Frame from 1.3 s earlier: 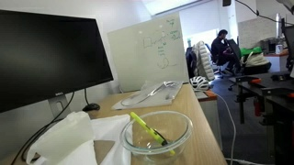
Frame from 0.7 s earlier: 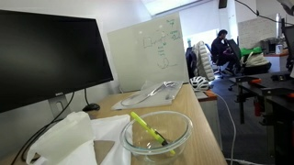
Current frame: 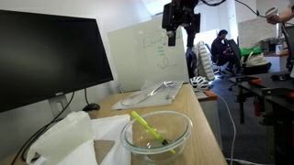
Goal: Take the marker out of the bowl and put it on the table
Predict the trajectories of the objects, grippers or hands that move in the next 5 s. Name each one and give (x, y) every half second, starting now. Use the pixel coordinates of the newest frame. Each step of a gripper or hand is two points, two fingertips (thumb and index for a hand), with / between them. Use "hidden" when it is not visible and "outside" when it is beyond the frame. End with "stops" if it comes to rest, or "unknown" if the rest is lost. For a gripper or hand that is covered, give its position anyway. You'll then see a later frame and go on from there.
yellow highlighter marker: (153, 132) (153, 132) (153, 132) (153, 132) (153, 133) (134, 110) (155, 83) (164, 85) (173, 87) (179, 100) (191, 96)
human hand holding controller: (270, 17)/(267, 20) (276, 23)/(272, 25) (280, 25)/(276, 28) (282, 26)/(278, 30) (283, 20)/(279, 23) (273, 15)/(268, 18) (267, 25)/(264, 28) (267, 30)/(264, 32) (267, 34)/(264, 36) (268, 26)/(264, 29) (271, 18)/(267, 20)
gripper: (189, 46)/(172, 45) (171, 77)/(153, 82) (161, 107)/(138, 118) (153, 122)/(134, 134) (150, 131)/(142, 137) (128, 102)/(123, 103) (153, 80)/(150, 80) (176, 85)/(175, 86) (170, 86)/(169, 88) (166, 83)/(158, 89) (173, 72)/(156, 76)

